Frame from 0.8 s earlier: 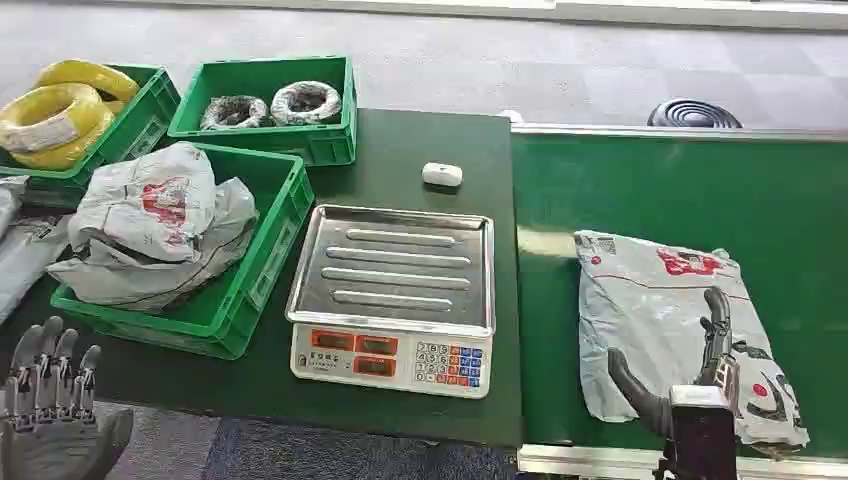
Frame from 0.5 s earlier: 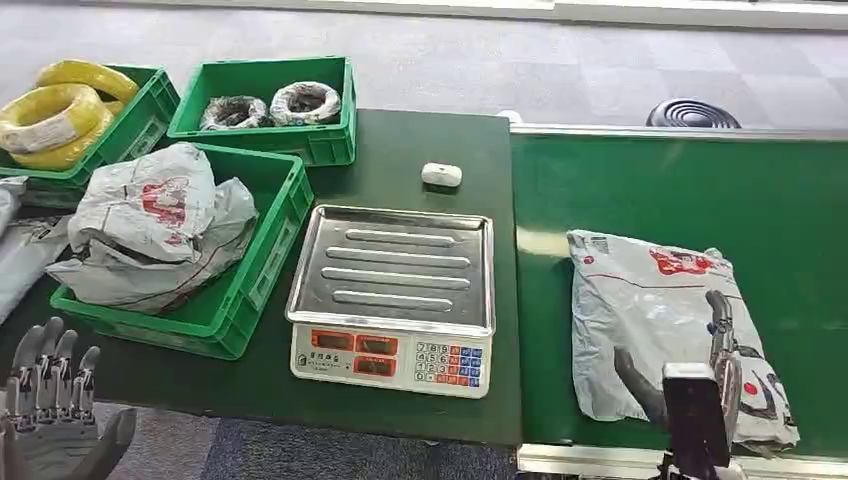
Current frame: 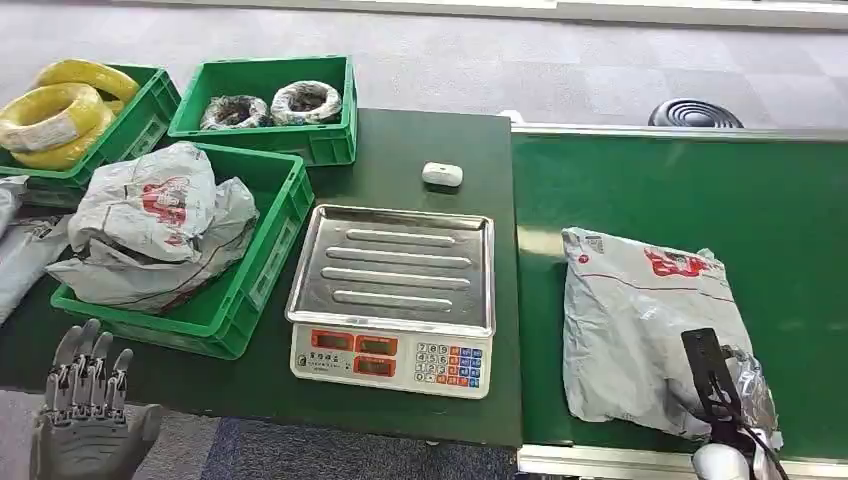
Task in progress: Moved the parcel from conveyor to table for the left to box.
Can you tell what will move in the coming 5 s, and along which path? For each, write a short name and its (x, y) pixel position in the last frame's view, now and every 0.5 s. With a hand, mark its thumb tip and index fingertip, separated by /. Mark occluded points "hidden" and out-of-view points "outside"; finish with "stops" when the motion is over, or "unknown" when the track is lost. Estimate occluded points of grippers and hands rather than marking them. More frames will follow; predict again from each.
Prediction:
gray plastic parcel with red print: (659, 334) (666, 321) (598, 238) (512, 191) (379, 274) (355, 295) (353, 299) (355, 299) (365, 300) (313, 258) (245, 206)
left robot hand: (156, 407)/(127, 351) (167, 410)/(139, 354) (174, 412)/(145, 351) (185, 413)/(157, 346) (222, 407)/(192, 332) (280, 378)/(231, 303) (330, 332)/(291, 244) (371, 307)/(352, 251) (386, 300)/(377, 257) (329, 257)/(314, 218) (255, 203)/(231, 166)
right robot hand: (672, 385)/(726, 349) (694, 387)/(731, 367) (657, 292)/(691, 266) (594, 220)/(619, 192) (449, 240)/(452, 217) (418, 256)/(414, 222) (429, 257)/(443, 212) (478, 265)/(541, 172) (517, 254)/(630, 151) (529, 261)/(654, 161) (534, 273)/(662, 177)

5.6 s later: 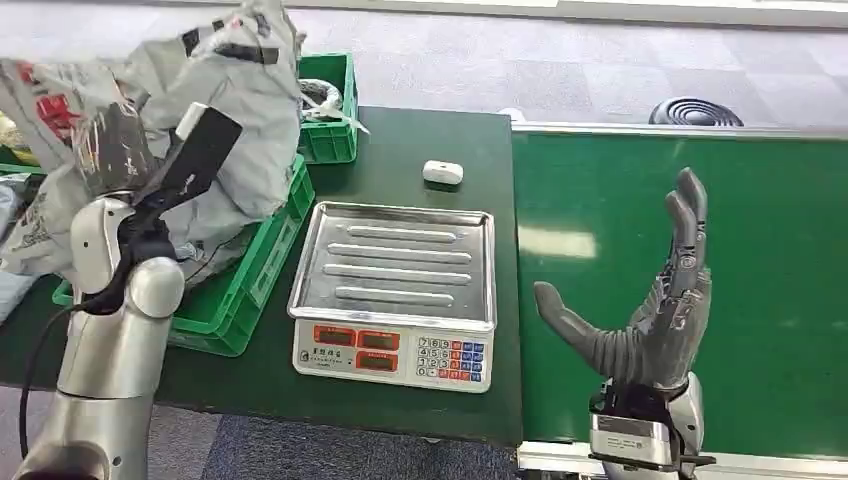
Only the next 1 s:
gray plastic parcel with red print: (164, 143) (147, 224) (143, 226)
left robot hand: (166, 139)/(131, 105) (169, 221)/(147, 198) (149, 212)/(63, 162)
right robot hand: (541, 288)/(672, 198) (522, 264)/(637, 164) (525, 289)/(634, 197)

